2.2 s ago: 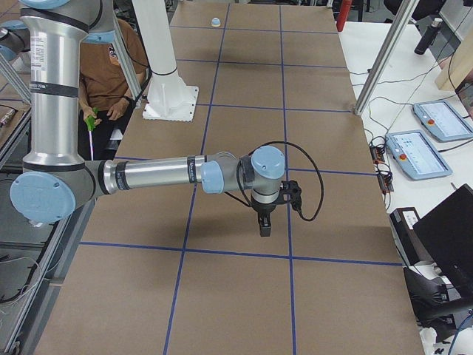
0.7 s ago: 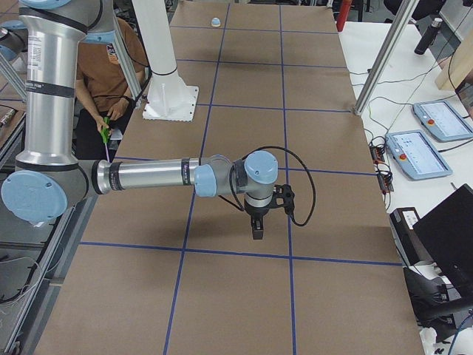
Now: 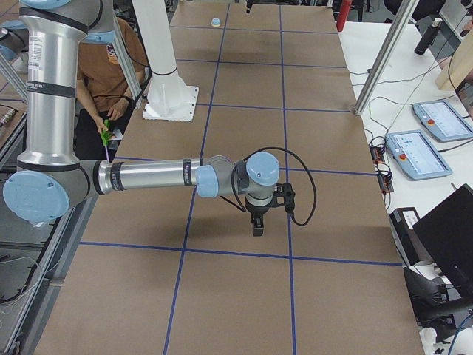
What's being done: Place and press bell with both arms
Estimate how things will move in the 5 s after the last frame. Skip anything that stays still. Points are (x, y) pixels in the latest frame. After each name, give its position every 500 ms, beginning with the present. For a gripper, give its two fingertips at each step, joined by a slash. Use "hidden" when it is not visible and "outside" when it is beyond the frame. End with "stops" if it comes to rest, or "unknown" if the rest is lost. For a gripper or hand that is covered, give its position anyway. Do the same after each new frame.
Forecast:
small blue and white bell: (216, 22) (216, 22) (216, 22) (216, 22) (216, 22) (216, 22) (216, 22) (215, 23) (214, 23) (222, 27) (235, 35)
left gripper: (248, 13)/(248, 12) (234, 18)/(234, 16) (221, 23)/(221, 20) (217, 25)/(218, 22) (215, 27)/(216, 23) (213, 27)/(213, 22) (211, 25)/(212, 22) (212, 25)/(212, 22) (212, 26)/(213, 22) (220, 30)/(221, 27) (234, 38)/(234, 34)
right gripper: (258, 235)/(257, 232) (262, 234)/(261, 231) (266, 233)/(265, 229) stops

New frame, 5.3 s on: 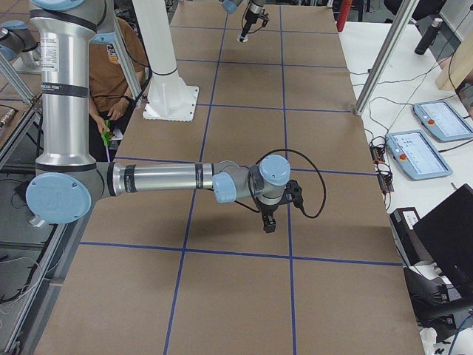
small blue and white bell: (242, 38) (250, 59) (258, 79) (262, 95) (259, 101) (257, 104) stops
left gripper: (241, 41)/(242, 38) (250, 63)/(250, 59) (259, 85)/(258, 80) (264, 101)/(262, 96) (261, 106)/(260, 101) (259, 110)/(258, 105) (260, 108)/(259, 103) (266, 101)/(265, 97) (271, 92)/(270, 88) (270, 70)/(270, 67) (269, 54)/(269, 51)
right gripper: (270, 232)/(269, 229) (272, 231)/(271, 227) (274, 230)/(273, 226) (276, 230)/(275, 226) (277, 231)/(276, 228) (278, 233)/(277, 229) (280, 227)/(280, 223) (288, 208)/(288, 205) (292, 185)/(291, 182) (274, 142)/(273, 140) (260, 108)/(258, 107)

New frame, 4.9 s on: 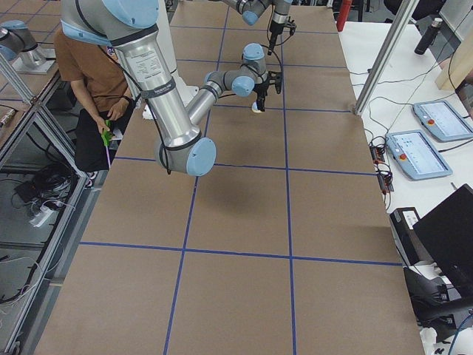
left gripper: (269, 55)/(269, 52) (269, 52)/(269, 50) (268, 51)/(268, 49) (268, 50)/(268, 48) (268, 50)/(268, 48) (268, 50)/(268, 48) (268, 49)/(268, 47) (268, 49)/(268, 47) (266, 37)/(266, 35) (264, 25)/(264, 23) outside
right gripper: (262, 111)/(260, 109) (256, 101)/(253, 100) (255, 98)/(252, 97) (256, 100)/(254, 98) (257, 102)/(255, 100) (259, 102)/(257, 101) (260, 102)/(258, 100) (262, 101)/(259, 100) (270, 142)/(269, 140) (279, 185)/(278, 182) (283, 210)/(283, 207)

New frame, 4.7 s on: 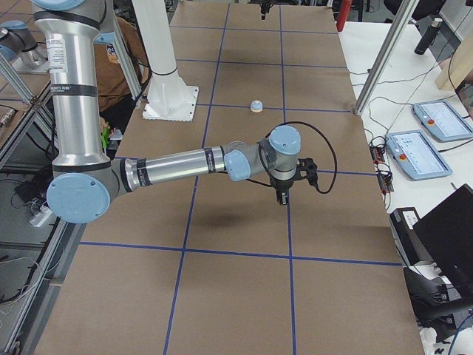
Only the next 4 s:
right gripper: (283, 204)/(282, 201) (284, 215)/(283, 212) (284, 227)/(284, 223) (285, 228)/(284, 224) (285, 226)/(285, 223) (284, 226)/(283, 223) stops

